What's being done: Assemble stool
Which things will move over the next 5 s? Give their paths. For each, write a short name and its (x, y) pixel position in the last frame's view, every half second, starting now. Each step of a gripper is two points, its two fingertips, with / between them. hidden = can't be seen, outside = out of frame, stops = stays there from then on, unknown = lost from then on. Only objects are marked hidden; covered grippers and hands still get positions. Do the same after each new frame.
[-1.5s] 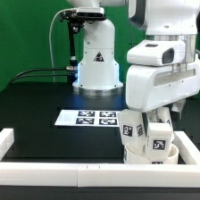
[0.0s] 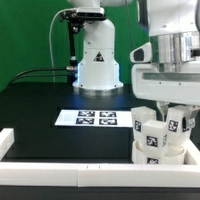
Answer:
white tagged stool leg: (177, 127) (179, 129) (181, 131) (181, 132) (181, 132) (181, 132) (181, 132) (181, 132) (181, 132) (178, 133) (176, 132)
white tagged stool leg: (154, 140) (152, 139) (150, 137) (149, 137) (149, 137) (149, 137) (149, 137) (149, 137) (148, 137) (151, 139) (148, 138)
white tagged stool leg: (144, 126) (145, 125) (147, 124) (148, 124) (148, 124) (148, 124) (148, 124) (148, 124) (149, 124) stops
gripper: (171, 124)/(187, 126) (179, 126)/(187, 130) (184, 126)/(182, 131) (182, 111)/(197, 117) (176, 111)/outside (169, 114)/outside (175, 118)/outside (169, 128)/(189, 119) (170, 124)/(186, 121) (169, 123)/(188, 123) (178, 122)/(193, 125)

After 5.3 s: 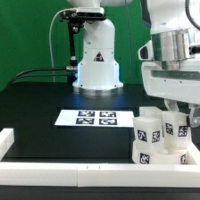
white tagged stool leg: (177, 132) (173, 135) (173, 134) (173, 134) (173, 134) (173, 134) (176, 132) (179, 131) (181, 133) (183, 135) (183, 137)
white tagged stool leg: (148, 136) (147, 139) (147, 139) (147, 139) (147, 139) (147, 139) (149, 138) (151, 138) (151, 138) (150, 139) (148, 141)
gripper: (180, 121)/(192, 125) (177, 120)/(197, 125) (172, 107)/outside (167, 108)/outside (164, 113)/(194, 106) (168, 131)/(194, 123) (172, 128)/(188, 125) (173, 124)/(191, 127) (174, 124)/(189, 128) (180, 123)/(183, 129) (179, 121)/(184, 132)

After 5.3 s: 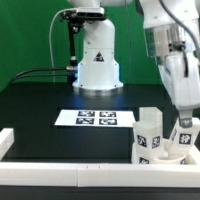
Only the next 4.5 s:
white tagged stool leg: (183, 137) (183, 137) (183, 137) (183, 137) (183, 137) (183, 137) (183, 137) (183, 138) (180, 140) (179, 142)
white tagged stool leg: (148, 141) (148, 141) (148, 141) (148, 141) (148, 141) (148, 141) (148, 141) (147, 138) (144, 133) (142, 130)
white tagged stool leg: (151, 126) (151, 126) (151, 126) (151, 126) (151, 126) (151, 126) (151, 126) (156, 125) (168, 123) (175, 122)
gripper: (180, 116)/(186, 127) (174, 115)/outside (168, 115)/outside (164, 117)/outside (172, 122)/(194, 112) (180, 123)/(186, 111) (189, 139)/(179, 124) (181, 135)/(181, 128) (168, 136)/(183, 129) (167, 137)/(186, 136)

